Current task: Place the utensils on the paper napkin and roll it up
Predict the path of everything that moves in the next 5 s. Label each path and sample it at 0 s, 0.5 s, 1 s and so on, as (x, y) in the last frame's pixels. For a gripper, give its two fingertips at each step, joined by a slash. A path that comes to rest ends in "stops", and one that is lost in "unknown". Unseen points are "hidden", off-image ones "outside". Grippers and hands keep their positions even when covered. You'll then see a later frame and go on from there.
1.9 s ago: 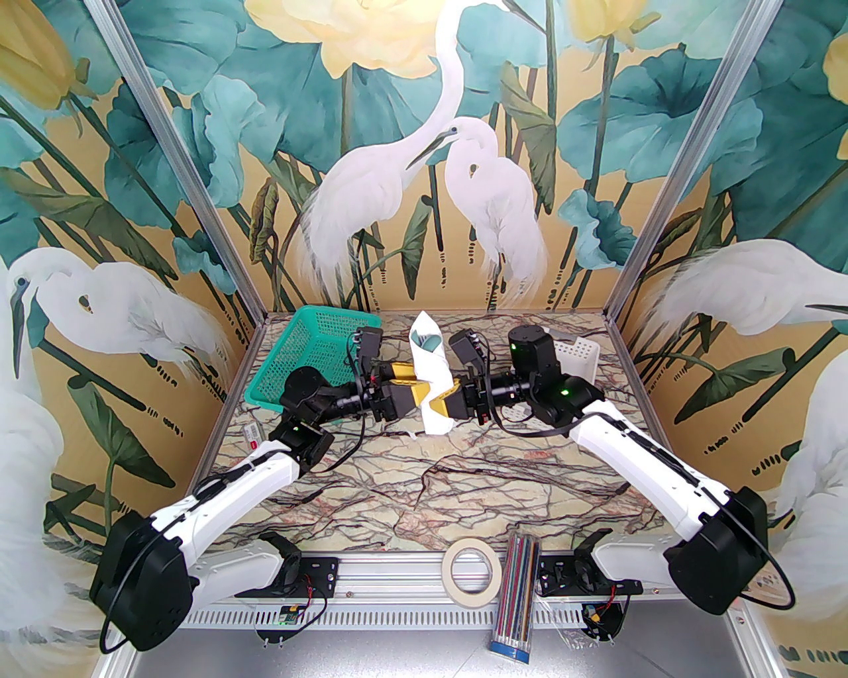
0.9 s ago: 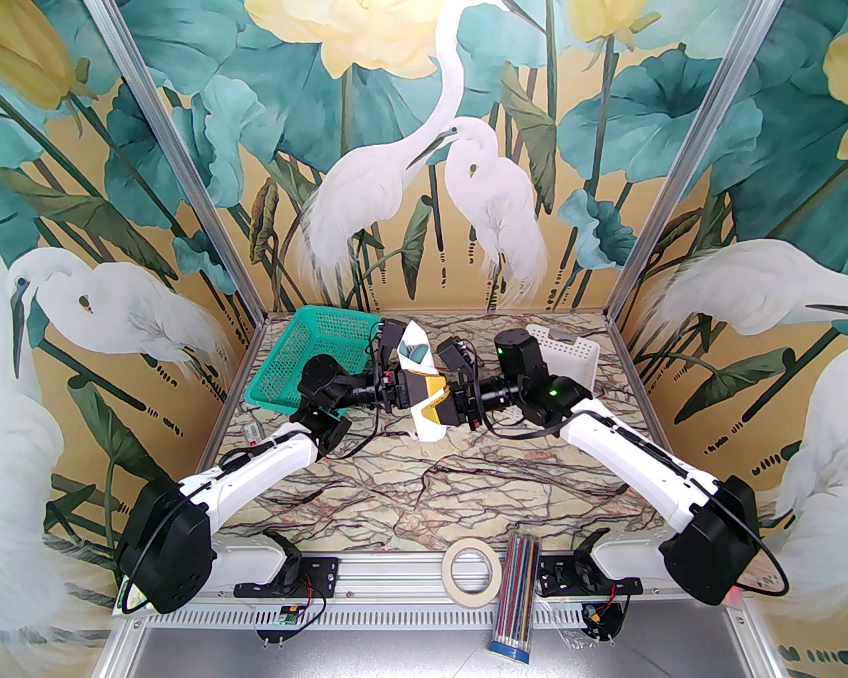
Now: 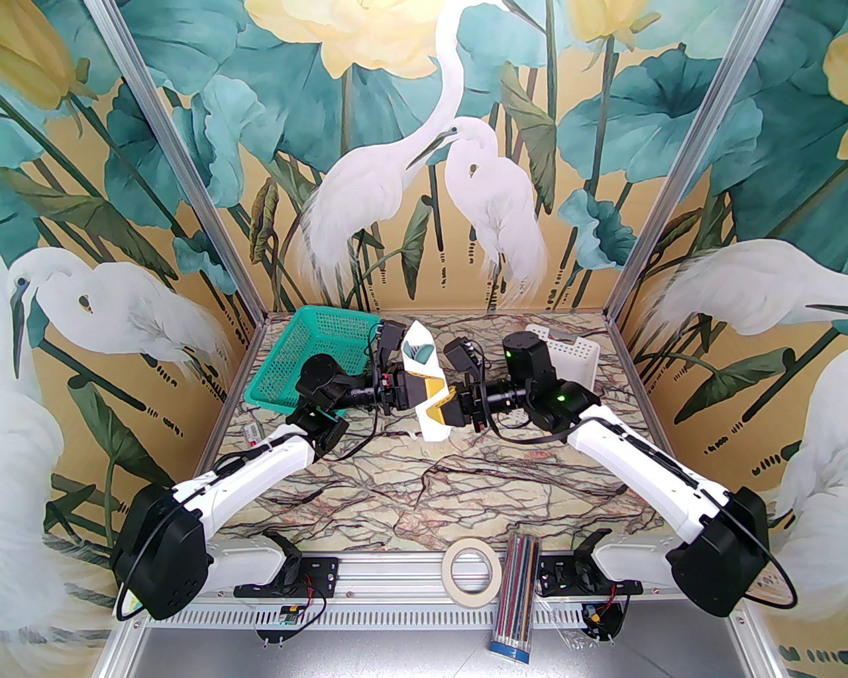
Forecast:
white napkin roll with teal utensils: (425, 383) (425, 385) (425, 387) (425, 388) (424, 385) (417, 380) (408, 380) (407, 383) (410, 383) stops
left gripper: (445, 381)/(439, 377) (444, 382)/(438, 378) (443, 383)/(437, 378) (441, 382)/(435, 378) (440, 379)/(434, 375) (434, 374)/(428, 371) (425, 374)/(419, 371) (425, 379)/(418, 375) (428, 379)/(421, 375) (428, 378)/(421, 371) (422, 382)/(414, 371)
right gripper: (425, 412)/(432, 400) (426, 421)/(433, 407) (427, 431)/(434, 413) (427, 437)/(433, 419) (429, 435)/(435, 423) (438, 432)/(443, 417) (452, 419)/(458, 397) (441, 408)/(451, 385) (413, 407)/(423, 390) (412, 403)/(418, 395) (415, 400)/(420, 393)

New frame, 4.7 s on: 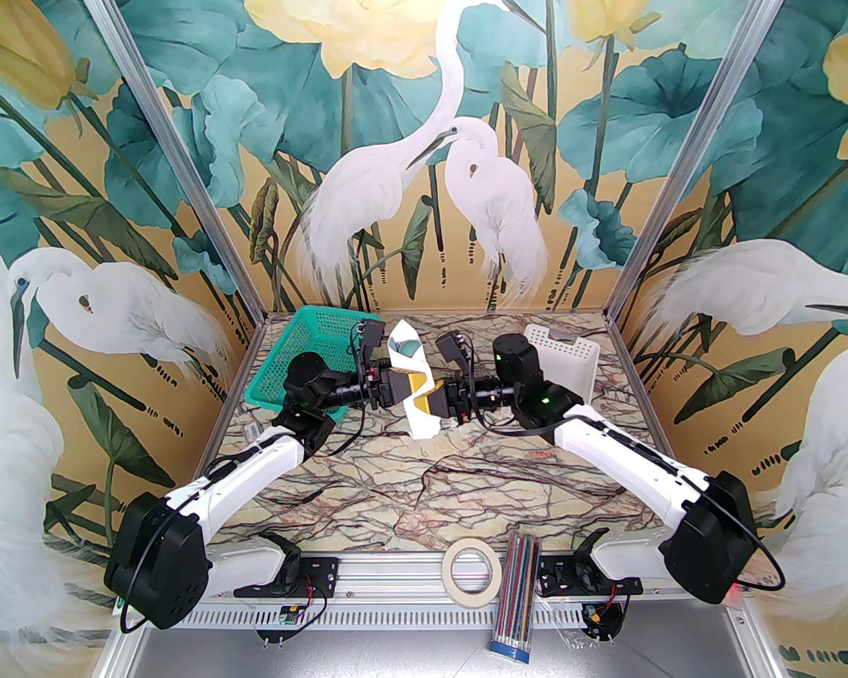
white napkin roll with teal utensils: (413, 380) (416, 377) (413, 381) (413, 384) (413, 387) (391, 372) (344, 343) (340, 352) (334, 362) (339, 375) (342, 381)
left gripper: (428, 376)/(420, 368) (419, 387)/(409, 373) (425, 385)/(418, 379) (428, 386)/(421, 381) (428, 388)/(421, 383) (405, 372)/(400, 369) (356, 344)/(354, 340) (350, 351)/(348, 346) (344, 358)/(341, 353) (347, 372)/(346, 367) (348, 382)/(350, 376)
right gripper: (413, 401)/(419, 395) (416, 399)/(421, 392) (411, 403)/(417, 397) (412, 406)/(418, 396) (413, 409)/(423, 393) (462, 393)/(473, 376) (497, 387)/(500, 379) (495, 390)/(497, 383) stops

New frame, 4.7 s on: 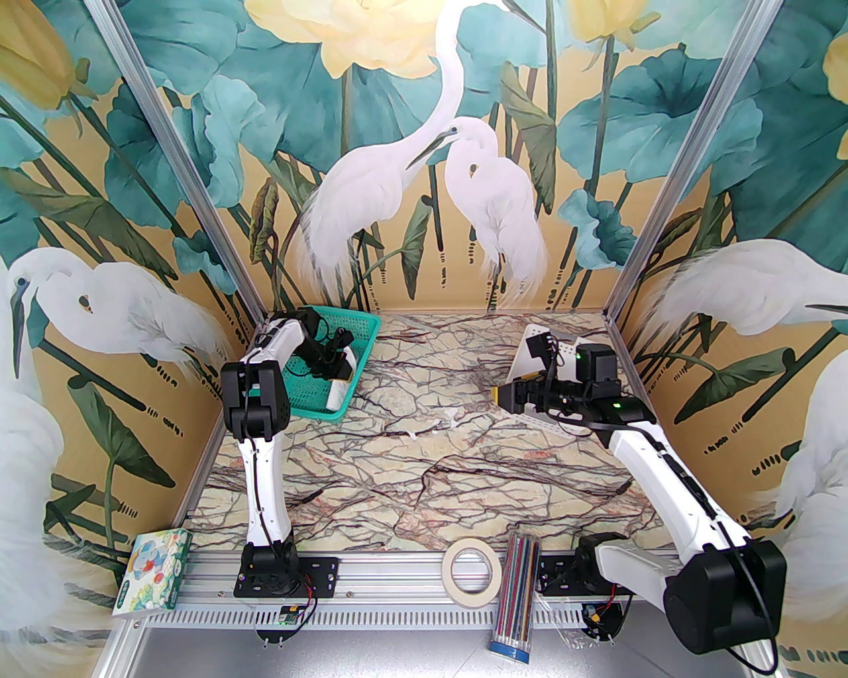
left gripper: (348, 377)/(348, 372) (348, 384)/(351, 378) (337, 387)/(355, 378) (329, 378)/(352, 369) (336, 360)/(343, 355) (324, 356)/(324, 348) (322, 395)/(315, 387) (316, 415)/(308, 407) (314, 416)/(306, 409) (316, 411)/(309, 404) (318, 408)/(310, 401)
right gripper: (492, 395)/(494, 388) (492, 395)/(494, 388) (492, 395)/(494, 388) (493, 394)/(496, 387) (499, 390)/(502, 384) (525, 380)/(528, 371) (547, 392)/(552, 383) (546, 407)/(550, 398) (538, 403)/(543, 393) (533, 391)/(539, 382) (533, 391)/(539, 381)

